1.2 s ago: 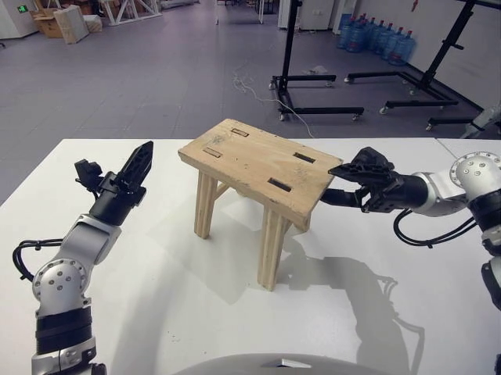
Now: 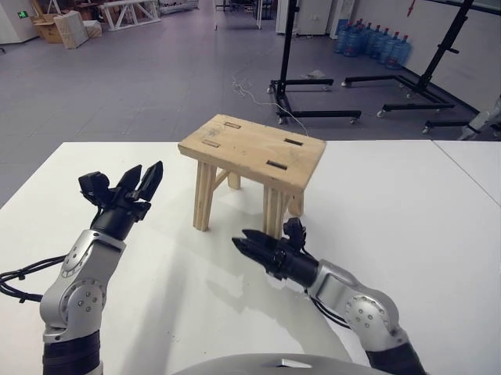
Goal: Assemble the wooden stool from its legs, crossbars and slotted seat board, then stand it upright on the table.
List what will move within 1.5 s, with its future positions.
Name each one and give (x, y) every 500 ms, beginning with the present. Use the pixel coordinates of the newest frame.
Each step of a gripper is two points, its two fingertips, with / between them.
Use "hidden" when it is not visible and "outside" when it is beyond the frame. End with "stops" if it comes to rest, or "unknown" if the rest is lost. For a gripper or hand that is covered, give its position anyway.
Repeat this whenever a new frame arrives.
wooden stool: (250, 164) (254, 156) (257, 150) (257, 150)
left gripper: (141, 165)/(161, 161) (157, 134)/(183, 137) (169, 108)/(202, 116) (168, 104)/(203, 110)
right gripper: (233, 239)/(243, 230) (249, 179)/(267, 168) (265, 128)/(292, 117) (275, 116)/(312, 108)

